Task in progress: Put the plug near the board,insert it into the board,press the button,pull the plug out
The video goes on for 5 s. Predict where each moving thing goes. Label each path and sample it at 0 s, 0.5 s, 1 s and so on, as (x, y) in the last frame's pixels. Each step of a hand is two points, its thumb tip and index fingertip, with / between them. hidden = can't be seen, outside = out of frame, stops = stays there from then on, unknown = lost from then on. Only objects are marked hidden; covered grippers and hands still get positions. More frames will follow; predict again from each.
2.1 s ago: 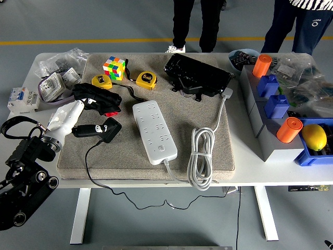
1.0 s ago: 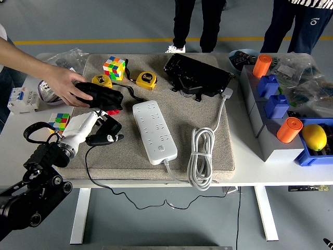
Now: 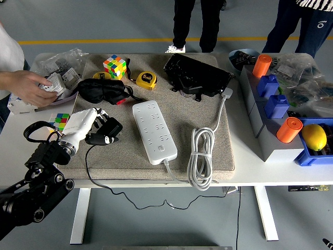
black power adapter plug: (110, 130) (111, 128) (121, 125) (136, 122) (142, 126) (139, 125) (137, 127) (135, 128) stops
left robot hand: (118, 140)/(109, 117) (119, 136)/(110, 116) (129, 133)/(122, 112) (143, 133)/(139, 109) (148, 136)/(146, 113) (145, 136)/(142, 113) (142, 137)/(140, 115) (142, 138)/(139, 116) stops
human hand on the left: (52, 83)/(57, 93) (96, 78)/(105, 88) (128, 78)/(142, 91) (130, 82)/(146, 98) (131, 85)/(147, 98) stops
human hand on the right: outside (17, 35)/(25, 37) outside outside (100, 53)/(115, 52) stops

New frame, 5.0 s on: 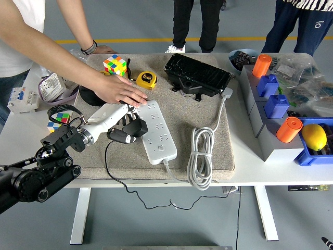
left robot hand: (139, 139)/(138, 117) (140, 139)/(138, 117) (143, 138)/(141, 116) (147, 137)/(143, 113) (149, 137)/(144, 112) (142, 138)/(138, 119) (141, 142)/(138, 123) (144, 143)/(141, 123) (149, 143)/(146, 122) (154, 143)/(150, 122) (157, 142)/(153, 122)
human hand on the left: (132, 83)/(147, 97) (132, 83)/(147, 97) (132, 83)/(147, 97) (132, 83)/(147, 97) (132, 83)/(147, 97) (132, 83)/(148, 98) (132, 83)/(150, 100) (132, 83)/(151, 101) (139, 89)/(152, 105) (146, 91)/(151, 108) (145, 91)/(152, 106)

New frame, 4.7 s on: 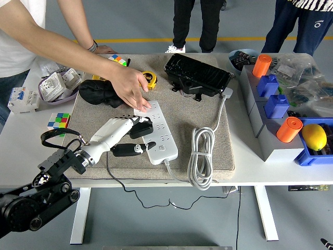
left robot hand: (156, 143)/(152, 122) (157, 142)/(154, 122) (161, 137)/(158, 116) (162, 153)/(163, 131) (159, 168)/(165, 142) (154, 177)/(167, 149) (150, 173)/(163, 147) (151, 176)/(163, 147) (152, 178)/(165, 149) (159, 158)/(169, 130) (166, 138)/(171, 114)
human hand on the left: (147, 91)/(151, 107) (144, 91)/(152, 105) (146, 92)/(154, 105) (146, 93)/(155, 106) (146, 96)/(153, 108) (147, 100)/(152, 111) (147, 100)/(151, 111) (147, 101)/(152, 112) (147, 101)/(152, 112) (147, 98)/(154, 111) (146, 97)/(155, 110)

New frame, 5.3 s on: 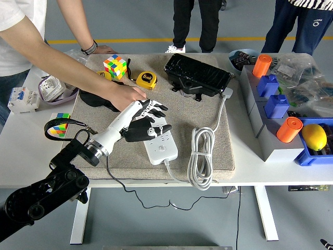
left robot hand: (172, 127)/(168, 109) (165, 120)/(159, 97) (163, 120)/(156, 97) (165, 120)/(158, 96) (169, 134)/(166, 109) (163, 161)/(168, 136) (154, 171)/(165, 148) (153, 171)/(163, 149) (153, 173)/(164, 149) (153, 170)/(165, 146) (159, 153)/(166, 129)

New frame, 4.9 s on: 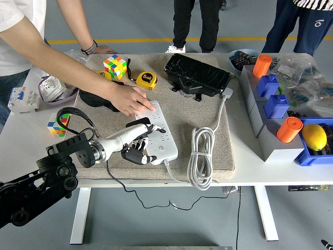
black power adapter plug: (139, 128) (139, 128) (139, 128) (139, 128) (139, 128) (139, 128) (139, 127) (142, 126) (131, 115) (114, 117) (109, 123)
left robot hand: (157, 157)/(165, 132) (169, 138)/(166, 116) (165, 131)/(160, 109) (156, 134)/(151, 107) (150, 137)/(144, 111) (149, 136)/(142, 115) (149, 133)/(141, 116) (152, 132)/(144, 115) (142, 121)/(132, 103) (125, 122)/(114, 106) (120, 128)/(110, 111)
human hand on the left: (146, 96)/(155, 110) (149, 91)/(148, 101) (147, 93)/(149, 98) (146, 95)/(154, 104) (145, 96)/(158, 106) (145, 96)/(158, 107) (145, 96)/(158, 108) (145, 96)/(158, 108) (145, 96)/(159, 108) (140, 62)/(147, 74) outside
human hand on the right: (101, 54)/(117, 53) (101, 54)/(117, 53) (101, 54)/(117, 53) (101, 54)/(117, 53) (101, 54)/(117, 53) (101, 54)/(117, 53) (101, 54)/(117, 53) (101, 54)/(117, 53) (101, 54)/(117, 53) (101, 54)/(117, 53) (85, 47)/(99, 46)

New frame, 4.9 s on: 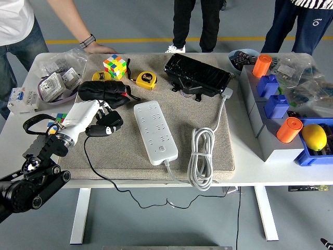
left robot hand: (120, 127)/(111, 110) (118, 130)/(109, 114) (121, 130)/(110, 108) (122, 115)/(106, 93) (105, 102)/(93, 87) (91, 96)/(81, 89) (84, 111)/(75, 104) (86, 103)/(78, 96) (88, 93)/(80, 87) (89, 85)/(83, 78) (89, 80)/(85, 73)
human hand on the right: (100, 54)/(116, 53) (24, 21)/(32, 22) outside outside outside outside outside outside outside outside outside

